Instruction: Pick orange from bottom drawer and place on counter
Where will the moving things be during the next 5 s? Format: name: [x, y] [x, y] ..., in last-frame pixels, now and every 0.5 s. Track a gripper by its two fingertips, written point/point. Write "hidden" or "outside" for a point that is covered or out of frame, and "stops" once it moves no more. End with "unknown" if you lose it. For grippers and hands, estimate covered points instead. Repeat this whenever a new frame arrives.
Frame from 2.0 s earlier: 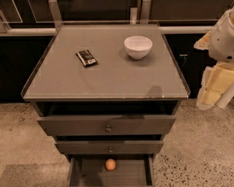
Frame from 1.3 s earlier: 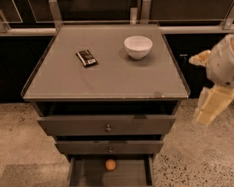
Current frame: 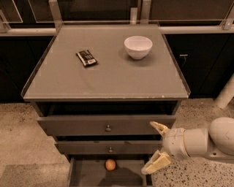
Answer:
robot gripper: [150, 123]/[143, 172] [150, 130]/[140, 179] [154, 140]/[137, 184] [155, 145]/[136, 185] [154, 148]/[133, 186] [156, 151]/[131, 183] [150, 156]/[125, 181] [148, 158]/[124, 181] [145, 160]/[121, 183] [138, 162]/[115, 185] [129, 165]/[108, 186]

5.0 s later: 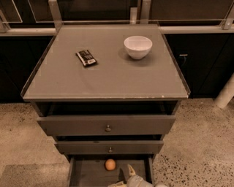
robot gripper: [129, 165]/[108, 186] [130, 162]/[108, 185] [133, 157]/[110, 178] [132, 158]/[109, 179] [129, 157]/[107, 178] [126, 156]/[104, 176] [122, 154]/[101, 175] [122, 154]/[101, 172] [121, 154]/[100, 171] [120, 154]/[99, 171] [119, 154]/[97, 171]

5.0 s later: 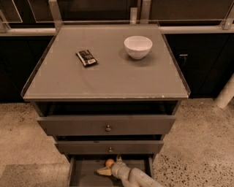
orange: [110, 165] [110, 165] [109, 165] [109, 165] [109, 165] [113, 167] [121, 173] [135, 178] [149, 179] [158, 180] [159, 181]
robot gripper: [119, 154]/[97, 171] [117, 155]/[97, 173] [113, 157]/[99, 170] [111, 158]/[101, 167] [112, 158]/[102, 165] [114, 160]/[105, 168] [121, 166]/[115, 175] [135, 170]/[129, 179] [149, 171]/[142, 180] [159, 172]/[152, 180] [161, 172]/[152, 181]

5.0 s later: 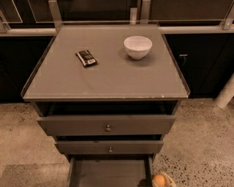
orange: [159, 181] [163, 175] [166, 168] [168, 163] [169, 160] [171, 143] [172, 136] [174, 131] [181, 115] [179, 95] [171, 79]
robot gripper: [161, 172]/[152, 181] [164, 165]/[156, 176] [166, 157]/[157, 170] [169, 150]/[158, 165] [170, 147]/[160, 163] [169, 129]/[160, 148] [168, 122]/[159, 142] [169, 117]/[162, 138] [174, 102]/[169, 124] [170, 83]/[169, 105] [161, 68]/[162, 89]

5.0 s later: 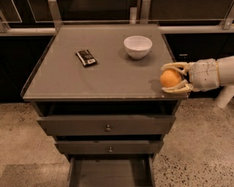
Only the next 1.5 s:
orange: [171, 79] [165, 73] [165, 72] [165, 76]
robot gripper: [161, 68]/[162, 89] [156, 63]/[157, 83] [156, 62]/[157, 81] [156, 65]/[158, 88]

